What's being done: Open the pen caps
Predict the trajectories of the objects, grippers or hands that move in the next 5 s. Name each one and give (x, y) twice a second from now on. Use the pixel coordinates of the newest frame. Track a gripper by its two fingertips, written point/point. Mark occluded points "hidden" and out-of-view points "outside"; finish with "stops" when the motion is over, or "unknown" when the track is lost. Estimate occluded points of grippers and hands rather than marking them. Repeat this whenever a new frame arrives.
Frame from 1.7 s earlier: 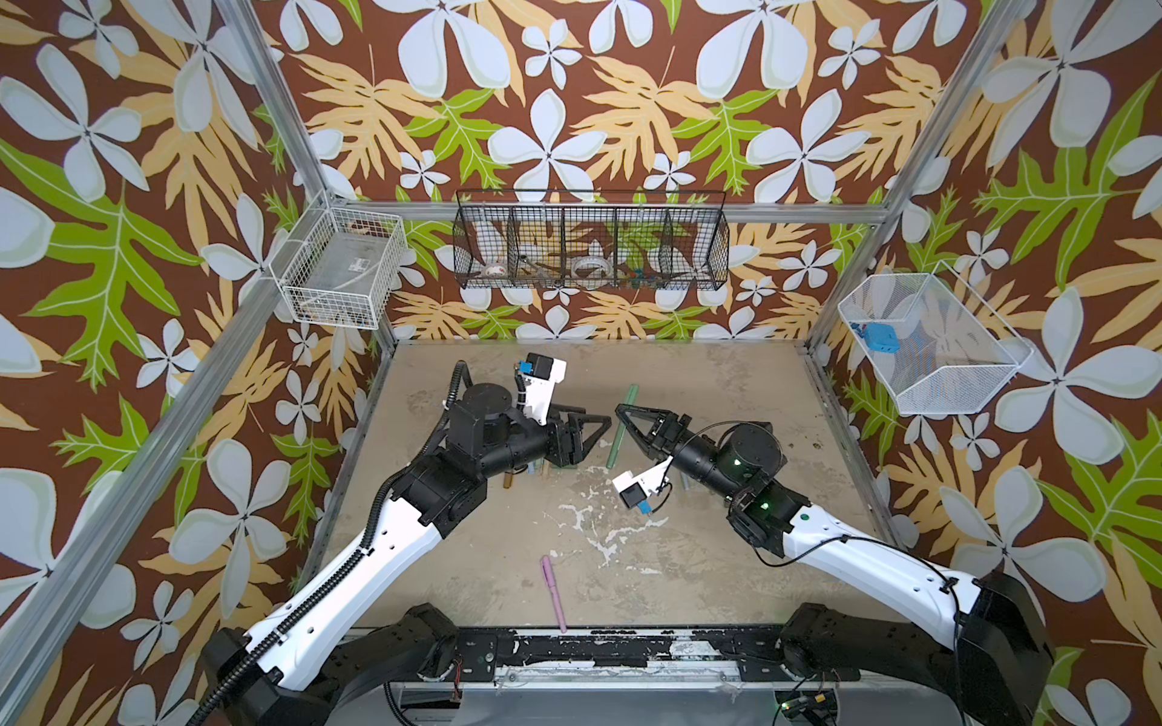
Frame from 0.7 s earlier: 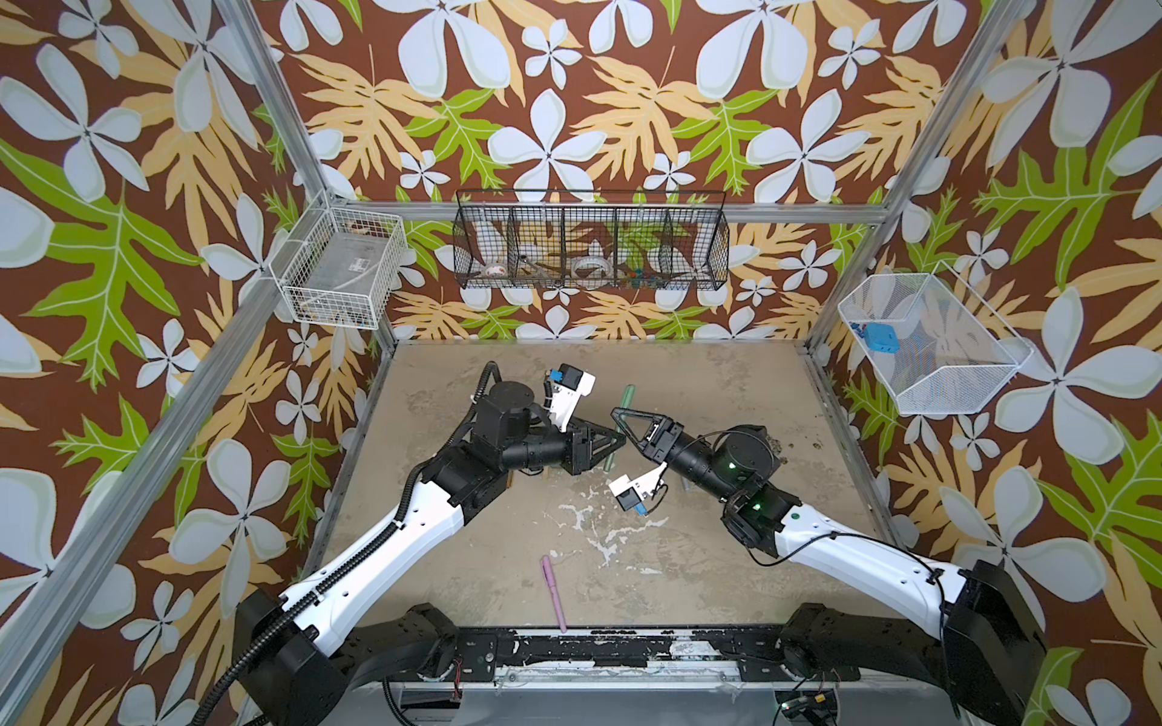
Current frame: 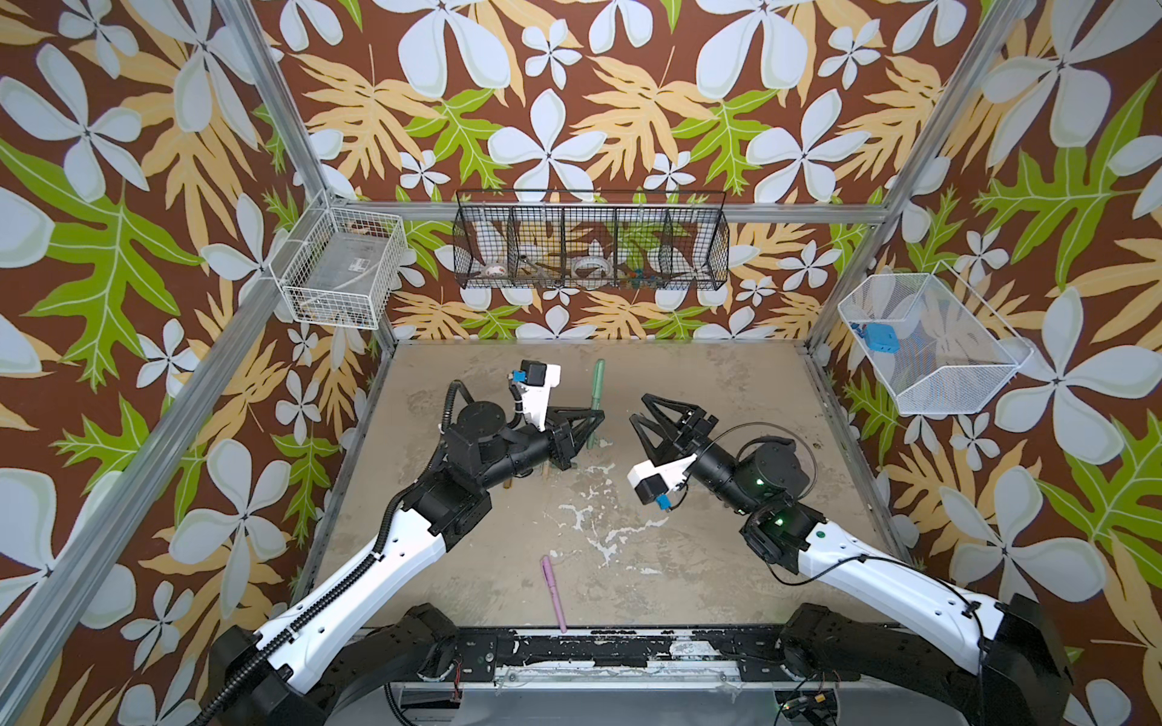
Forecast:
green pen: (596, 405) (581, 420) (581, 440) (593, 453) (600, 460) (604, 464) (607, 471) (603, 478) (599, 483) (601, 486) (607, 493)
green pen cap: (599, 374) (581, 391) (581, 414) (594, 429) (602, 436) (604, 440) (603, 449) (595, 456) (590, 465) (593, 467) (600, 473)
robot's left gripper: (599, 413)/(603, 415) (583, 417)/(587, 418) (586, 445)/(589, 447) (599, 455)/(601, 458) (607, 463)/(609, 467) (609, 463)/(612, 470) (586, 442)/(603, 464) (591, 452)/(601, 466) (598, 457)/(602, 464) (601, 460)/(604, 464) (610, 471)/(612, 475)
robot's right gripper: (632, 415)/(644, 397) (616, 443)/(626, 425) (615, 472)/(618, 461) (603, 482)/(605, 471) (593, 490)/(593, 485) (597, 490)/(597, 488) (605, 488)/(606, 486) (603, 501)/(603, 499) (600, 505)/(600, 503) (603, 518)/(607, 492) (606, 506)/(610, 485)

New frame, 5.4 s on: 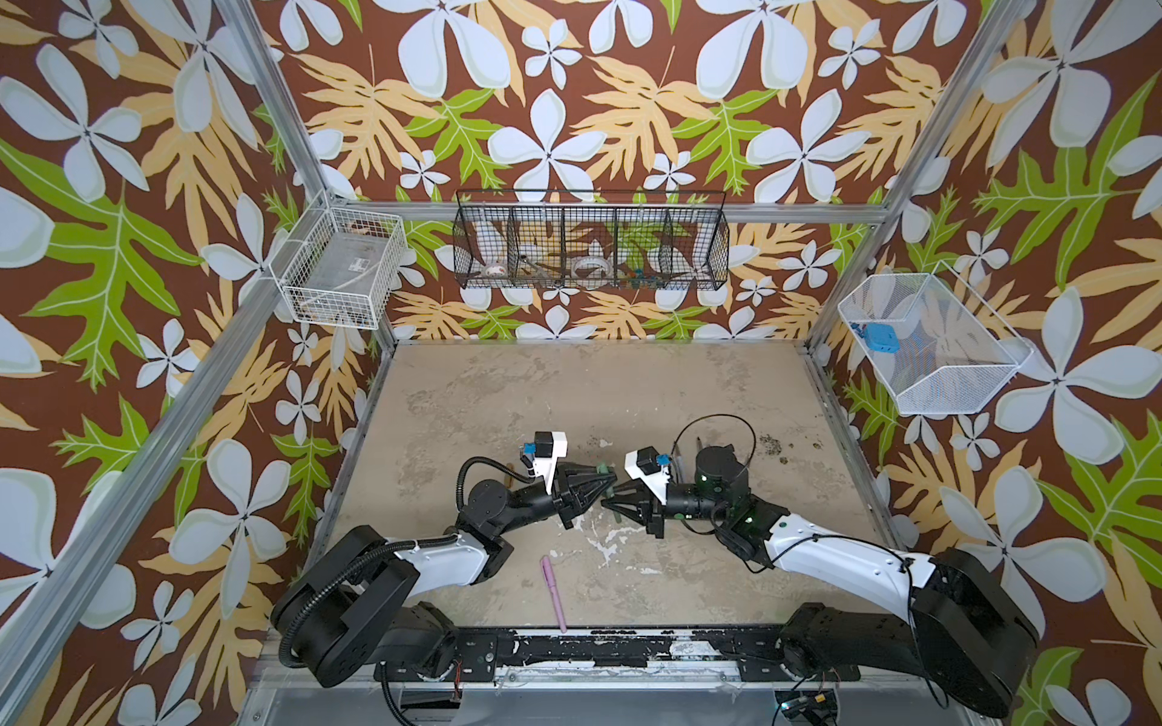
green pen: (610, 494) (612, 492) (612, 486) (604, 488) (597, 490) (595, 489) (592, 489) (586, 488) (576, 487) (568, 489) (562, 489)
green pen cap: (603, 474) (603, 472) (599, 468) (592, 470) (586, 472) (582, 471) (579, 469) (573, 468) (563, 469) (555, 471) (550, 471)
robot's left gripper: (614, 473)/(616, 477) (612, 468)/(614, 471) (607, 465)/(609, 467) (601, 468)/(603, 471) (592, 467)/(595, 469) (590, 463)/(593, 465) (587, 465)/(590, 467) (581, 462)/(585, 464) (571, 468)/(574, 469) (557, 469)/(561, 469) (551, 466)/(555, 466)
robot's right gripper: (602, 501)/(603, 495) (607, 495)/(608, 492) (616, 490)/(617, 488) (604, 495)/(605, 492) (602, 493)/(604, 491) (601, 489)/(603, 486) (592, 497)/(593, 494) (588, 491)/(590, 489) (573, 503)/(574, 500) (567, 501)/(569, 499) (564, 506)/(565, 504)

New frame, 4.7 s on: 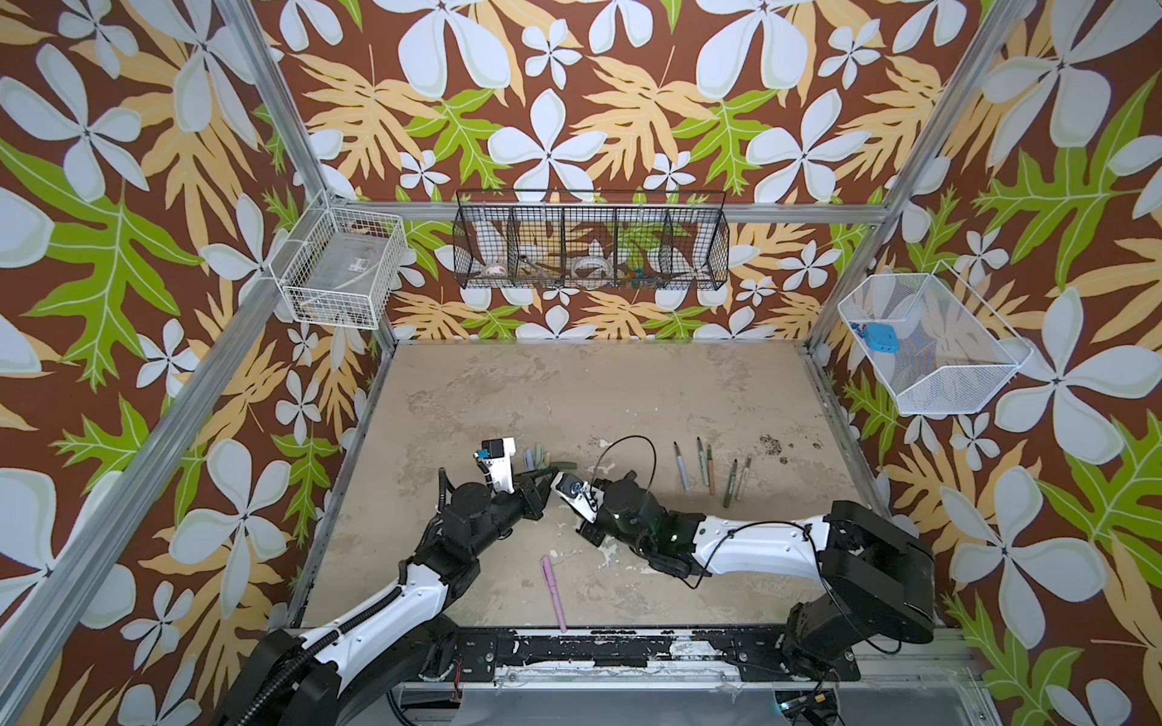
green pen: (565, 490) (561, 488) (570, 485) (593, 488) (613, 491) (620, 494) (623, 495) (615, 491) (613, 488) (610, 485) (632, 481)
green pen cap: (552, 472) (548, 470) (557, 465) (581, 468) (601, 471) (608, 474) (610, 475) (601, 470) (592, 462) (583, 454) hidden
robot's left gripper: (551, 467)/(555, 467) (550, 464)/(553, 464) (559, 458)/(562, 459) (586, 457)/(589, 459) (610, 468)/(613, 471) (616, 473)/(619, 476) (620, 474)/(623, 477) (607, 464)/(609, 466) (597, 451)/(599, 454) (590, 449)/(592, 451) (561, 405)/(564, 407)
robot's right gripper: (563, 502)/(565, 500) (566, 512)/(567, 509) (582, 515)/(584, 510) (606, 518)/(623, 487) (610, 510)/(621, 490) (612, 504)/(620, 490) (613, 499)/(614, 497) (607, 491)/(609, 488) (596, 482)/(597, 480) (595, 481)/(596, 478) (622, 494)/(624, 492)

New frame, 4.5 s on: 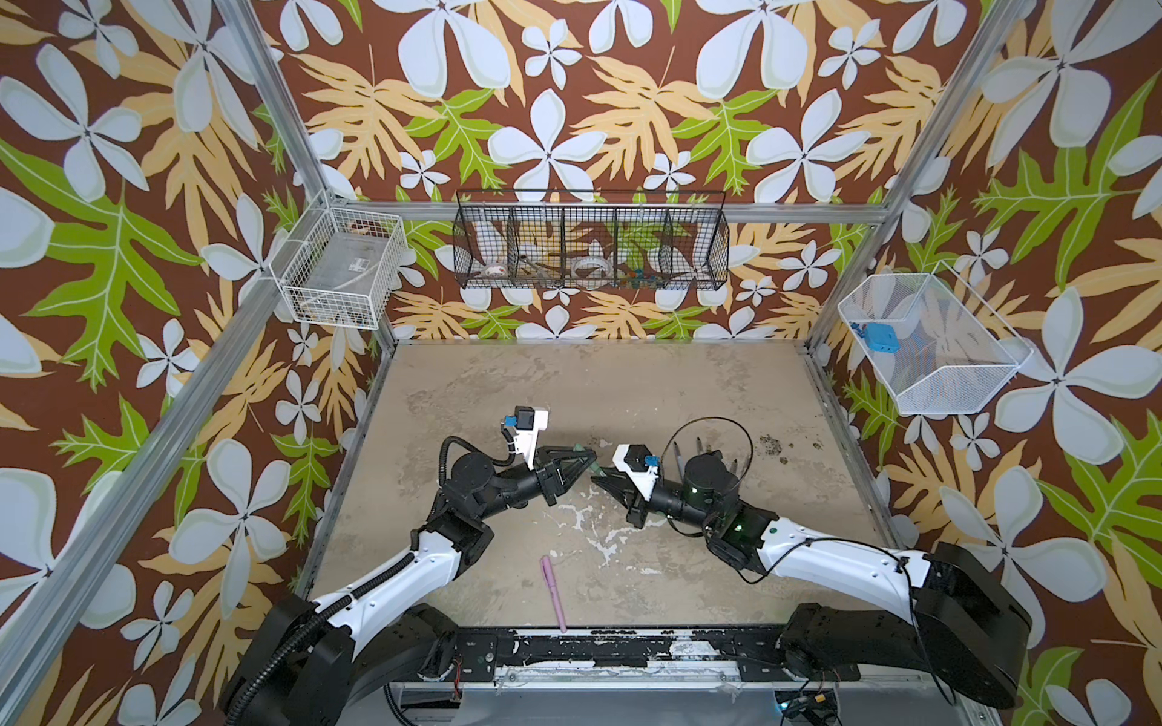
green pen: (610, 485) (632, 481) (654, 477) (675, 474) (672, 474) (667, 475) stops
green pen cap: (583, 454) hidden hidden hidden hidden hidden hidden (528, 476) stops
robot's left gripper: (590, 449)/(592, 451) (561, 405)/(564, 407) (526, 442)/(529, 441) (522, 463)/(526, 461) (528, 470)/(532, 468) (525, 471)/(535, 467) (531, 461)/(549, 456) (536, 505)/(555, 501) (532, 565)/(555, 562) (531, 585)/(552, 581) (544, 580)/(561, 578)
robot's right gripper: (595, 481)/(596, 478) (622, 494)/(624, 492) (662, 467)/(665, 466) (670, 472)/(672, 471) (667, 477)/(669, 477) (659, 475)/(668, 474) (666, 464)/(683, 459) (652, 461)/(667, 453) stops

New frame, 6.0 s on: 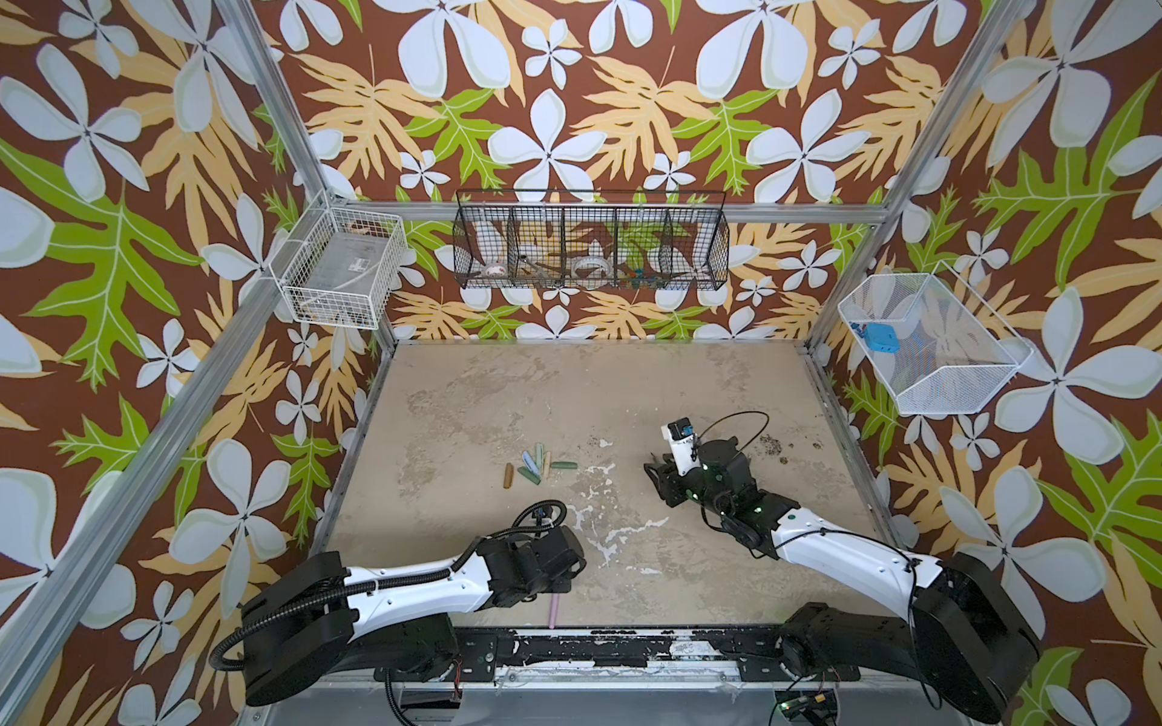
pink pen: (554, 592) (566, 563) (577, 564) (578, 564) (579, 564) (579, 564) (577, 560) (576, 532) (585, 482) (601, 451) (615, 459)
robot's left gripper: (555, 569)/(561, 569) (558, 541)/(568, 541) (559, 536)/(578, 538) (584, 540)/(603, 547) (582, 545)/(596, 551) (584, 550)/(593, 553) (582, 545)/(587, 546) (581, 522)/(586, 523) (575, 456)/(580, 456) (598, 429)/(602, 429) (618, 449)/(622, 451)
robot's right gripper: (645, 467)/(663, 458) (644, 468)/(661, 459) (643, 468)/(661, 459) (640, 468)/(657, 460) (638, 473)/(655, 465) (644, 475)/(659, 469) (644, 479)/(658, 475) (643, 478)/(656, 473) (637, 482)/(646, 473) (628, 487)/(633, 476) (623, 489)/(626, 479)

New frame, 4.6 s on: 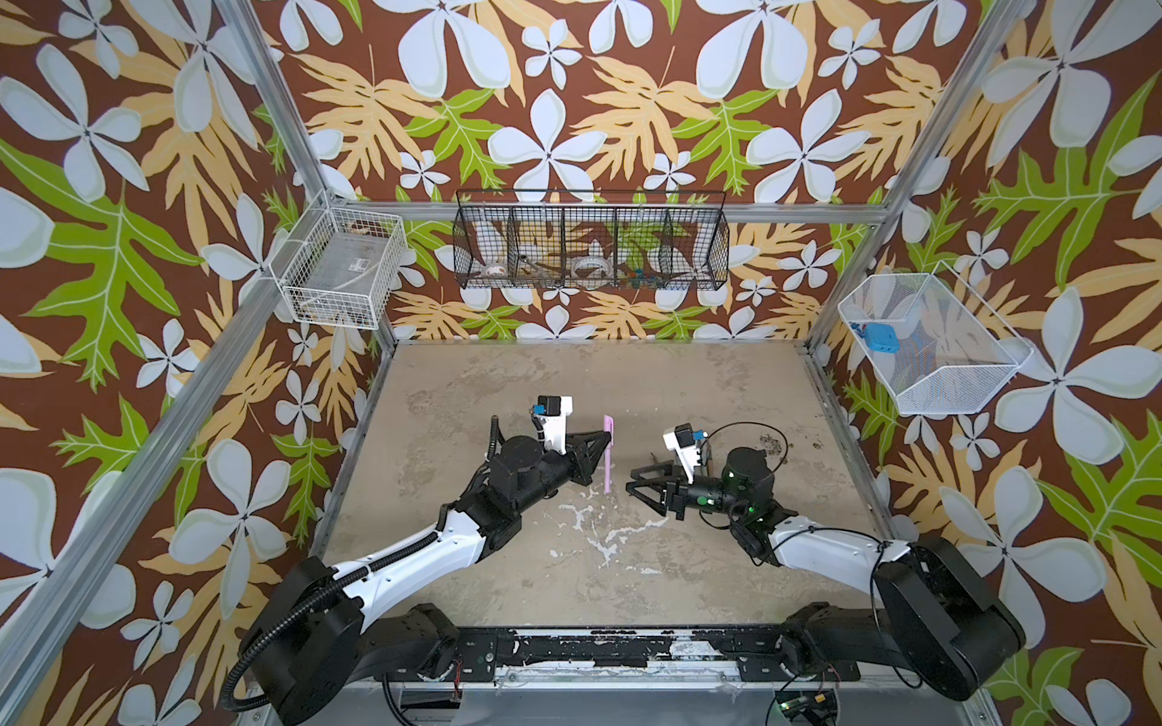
pink pen: (608, 454) (618, 461) (627, 469) (616, 475) (603, 480) (598, 484) (595, 487) stops
robot's left gripper: (606, 435)/(610, 436) (622, 450)/(625, 452) (626, 453)/(631, 457) (586, 451)/(610, 465) (578, 455)/(604, 472) (582, 459)/(602, 473) (591, 465)/(601, 473) (598, 470)/(601, 472) stops
robot's right gripper: (627, 486)/(632, 475) (621, 491)/(623, 481) (618, 487)/(618, 486) (607, 463)/(608, 461) (598, 492)/(599, 491) (593, 507)/(593, 505) (591, 513)/(591, 511) (589, 515)/(589, 513) (592, 523)/(591, 502) (585, 521)/(585, 507) (581, 521)/(581, 513)

